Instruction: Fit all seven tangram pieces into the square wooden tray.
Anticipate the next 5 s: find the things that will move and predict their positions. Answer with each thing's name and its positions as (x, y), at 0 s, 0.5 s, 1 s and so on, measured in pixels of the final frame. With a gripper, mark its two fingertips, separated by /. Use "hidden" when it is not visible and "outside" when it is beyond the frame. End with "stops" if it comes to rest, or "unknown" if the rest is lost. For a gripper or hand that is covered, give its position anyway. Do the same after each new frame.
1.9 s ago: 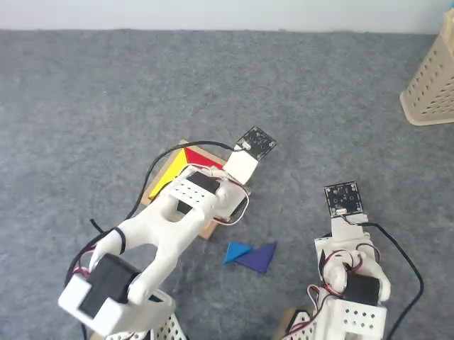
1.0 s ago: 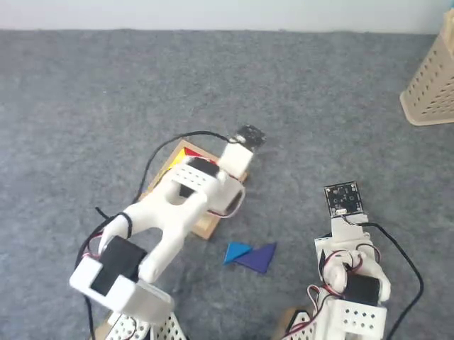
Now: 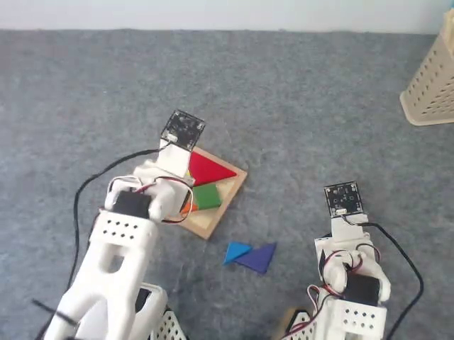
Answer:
left gripper: (170, 200)/(178, 203) (184, 203)/(192, 207) (196, 211)/(204, 217) (209, 220)/(216, 226) (217, 230)/(224, 237) (221, 240)/(229, 248) (225, 244)/(233, 253) (227, 238)/(237, 249) (229, 232)/(241, 246) (228, 225)/(243, 243) (225, 222)/(238, 237)

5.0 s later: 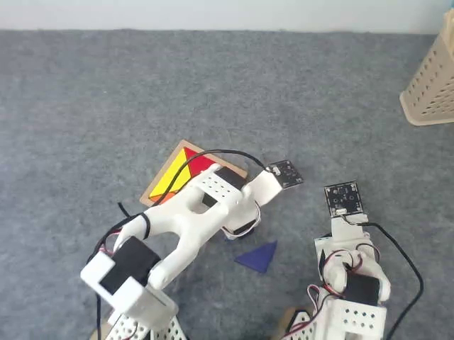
left gripper: (225, 222)/(238, 237) (224, 215)/(236, 229) (203, 184)/(219, 193) (219, 178)/(236, 187) (219, 179)/(236, 188) (216, 178)/(231, 186) (214, 178)/(227, 184) (214, 177)/(225, 182) (207, 179)/(218, 184) (219, 183)/(228, 188) (235, 235)/(240, 244)

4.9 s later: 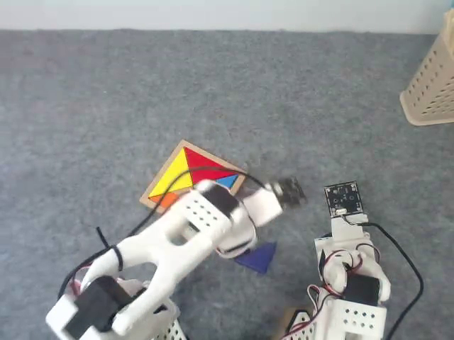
dark purple triangle: (259, 258) (259, 258) (259, 258) (259, 258) (259, 258) (259, 258) (248, 239) (244, 237) (240, 235) hidden hidden
left gripper: (233, 232)/(239, 240) (243, 248)/(246, 257) (243, 251)/(248, 262) (244, 254)/(253, 270) (250, 252)/(260, 272) (250, 251)/(262, 270) (239, 233)/(255, 249) (236, 231)/(248, 249) (232, 230)/(242, 251) (232, 227)/(242, 252) (239, 215)/(246, 229)

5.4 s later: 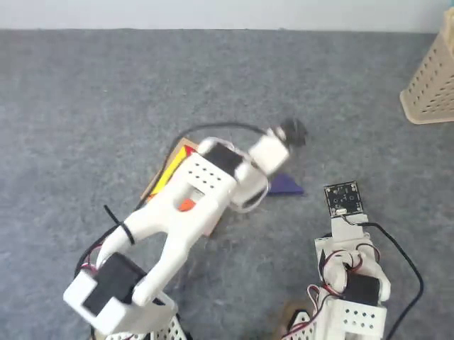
dark purple triangle: (282, 186) (281, 187) (269, 201) (261, 225) (252, 243) (247, 249) hidden hidden hidden hidden hidden
left gripper: (245, 192)/(253, 200) (269, 179)/(278, 186) (271, 195)/(281, 208) (265, 219)/(273, 233) (247, 228)/(255, 239) (230, 229)/(240, 237) (226, 240)/(239, 249) (227, 249)/(250, 260) (230, 244)/(272, 256) (233, 239)/(294, 252) (228, 233)/(289, 240)

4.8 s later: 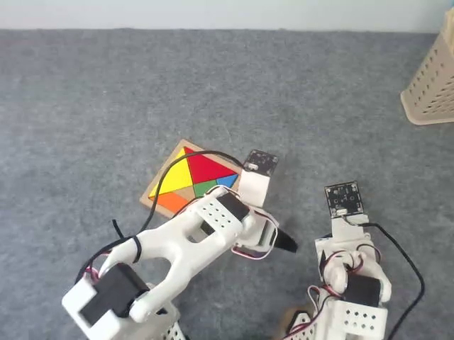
left gripper: (234, 237)/(297, 250) (219, 226)/(279, 225) (228, 237)/(282, 254) (229, 235)/(273, 251) (230, 233)/(255, 249) (219, 228)/(239, 245) (206, 222)/(224, 240) (192, 217)/(209, 236) (187, 206)/(202, 225) (186, 208)/(201, 228) (184, 214)/(198, 235)

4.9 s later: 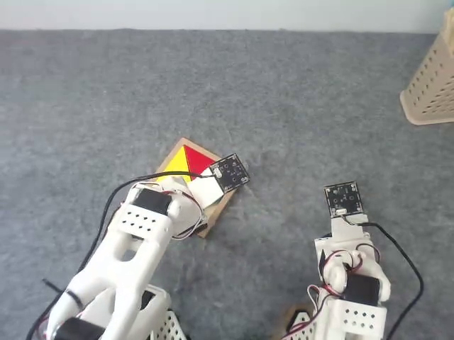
left gripper: (183, 212)/(198, 233) (188, 219)/(199, 242) (188, 215)/(194, 239) (196, 219)/(199, 246) (198, 220)/(204, 249) (199, 220)/(209, 250) (208, 228)/(216, 245) (200, 226)/(206, 235) (201, 232)/(207, 240) (203, 237)/(208, 245) (194, 227)/(200, 234)

